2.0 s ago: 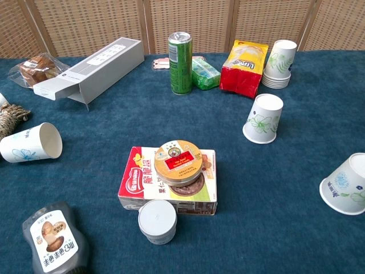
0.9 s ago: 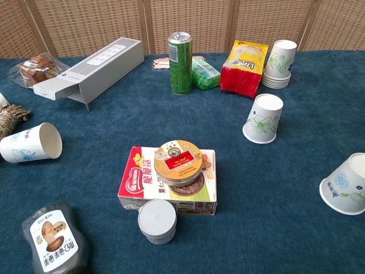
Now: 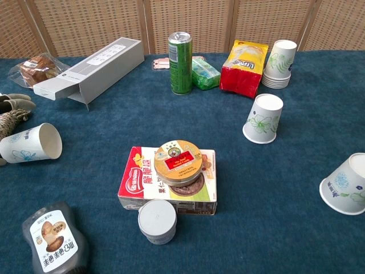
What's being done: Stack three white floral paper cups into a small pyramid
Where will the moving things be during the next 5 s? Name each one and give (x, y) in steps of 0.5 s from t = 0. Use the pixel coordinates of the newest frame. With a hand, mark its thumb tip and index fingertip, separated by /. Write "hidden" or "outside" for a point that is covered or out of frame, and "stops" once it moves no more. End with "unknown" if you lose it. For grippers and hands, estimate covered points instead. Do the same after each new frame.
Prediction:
white paper cup with blue flower: (31, 143) (32, 143) (32, 138) (23, 123) (17, 111) (38, 114) (42, 116) (50, 119) (66, 128) stops
left robot hand: (5, 162)/(34, 106) (13, 160)/(40, 108) (20, 155)/(43, 119) (10, 140)/(35, 105) (3, 124)/(30, 95) (19, 122)/(50, 100) (27, 122)/(57, 103) (39, 124)/(66, 106) (46, 128)/(93, 99) (29, 126)/(79, 90) (41, 136)/(86, 96)

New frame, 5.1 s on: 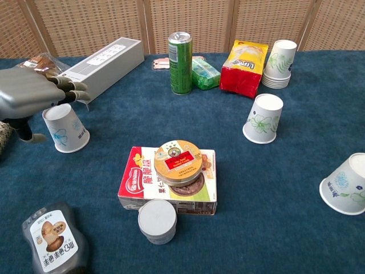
white paper cup with blue flower: (66, 128) (65, 129) (80, 123) (114, 115) (145, 112) (162, 115) (171, 121) stops
left robot hand: (45, 138)/(89, 98) (56, 136)/(79, 112) (71, 130)/(91, 108) (106, 122)/(123, 99) (137, 119)/(152, 95) (155, 122)/(167, 97) (161, 121)/(178, 85) (136, 99)/(158, 51) (71, 82)/(99, 26) (2, 79)/(39, 18) outside

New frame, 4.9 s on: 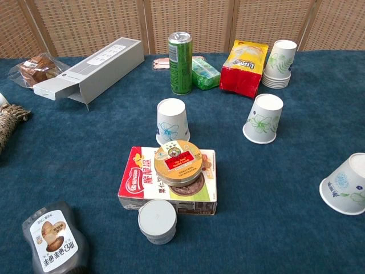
white paper cup with green flower: (263, 119) (263, 119) (263, 119) (263, 119) (263, 119) (263, 119) (259, 118) (247, 116) (228, 121) (223, 123) (212, 127)
right robot hand: outside outside outside (315, 132)/(289, 63) (284, 133)/(263, 74) (270, 127)/(256, 80) (262, 122)/(254, 90) (253, 119)/(244, 89) (232, 124)/(224, 94) (226, 127)/(220, 97) (215, 131)/(209, 101)

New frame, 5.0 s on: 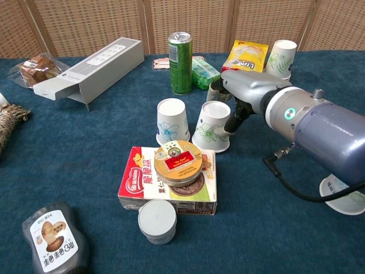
right robot hand: (215, 131)/(209, 101) (215, 135)/(203, 87) (216, 130)/(202, 71) (214, 125)/(203, 65) (242, 116)/(226, 52) (284, 124)/(254, 58) (322, 154)/(273, 89) (353, 178)/(290, 114) (364, 194)/(301, 134) (364, 197)/(312, 140) (364, 192)/(325, 160)

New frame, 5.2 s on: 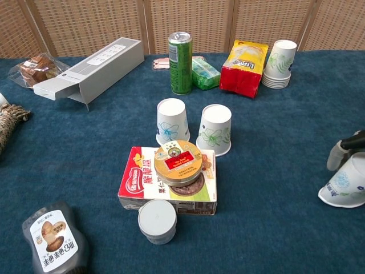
white paper cup with green and blue flowers: (350, 181) (325, 135) (275, 74) (222, 76) (197, 74) (196, 70) (197, 78) (199, 85) (200, 89) (198, 91) (198, 92)
right robot hand: (364, 190)/(330, 168) (340, 144)/(304, 121) (285, 79)/(254, 56) (226, 81)/(201, 60) (196, 78)/(178, 59) (193, 73)/(178, 55) (195, 82)/(179, 63) (196, 90)/(180, 71) (198, 94)/(175, 65) (197, 94)/(171, 58) (202, 65)/(176, 22)

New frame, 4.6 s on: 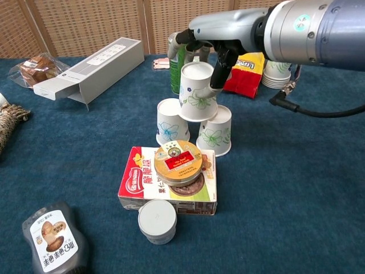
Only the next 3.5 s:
right robot hand: (196, 94)/(171, 57) (204, 58)/(177, 14) outside outside outside outside outside outside

